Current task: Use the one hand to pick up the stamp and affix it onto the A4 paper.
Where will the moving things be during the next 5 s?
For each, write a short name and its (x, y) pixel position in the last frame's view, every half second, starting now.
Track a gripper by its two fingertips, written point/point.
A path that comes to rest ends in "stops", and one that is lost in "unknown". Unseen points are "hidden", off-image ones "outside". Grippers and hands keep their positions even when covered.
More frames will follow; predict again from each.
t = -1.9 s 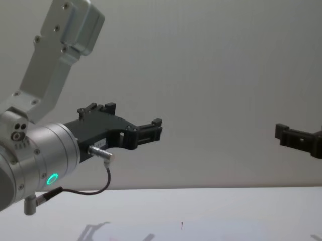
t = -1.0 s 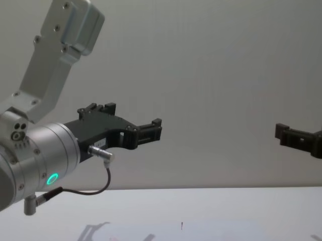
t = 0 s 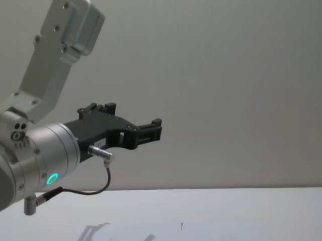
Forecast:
wooden stamp: hidden hidden hidden hidden hidden hidden hidden hidden hidden (250, 181) (229, 202)
right gripper: outside outside outside outside outside outside outside outside outside (237, 175)/(251, 172) (217, 198)/(231, 194)

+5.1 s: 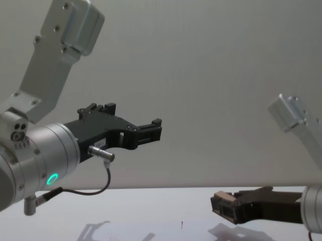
wooden stamp: (225, 206) (223, 225) (228, 234) (229, 233) (242, 184) (252, 145) hidden hidden hidden hidden hidden
right gripper: (213, 202)/(226, 198) (211, 221)/(224, 216) (216, 231)/(229, 226) (217, 230)/(230, 224) (229, 179)/(244, 176) (239, 139)/(255, 137) outside outside outside outside outside

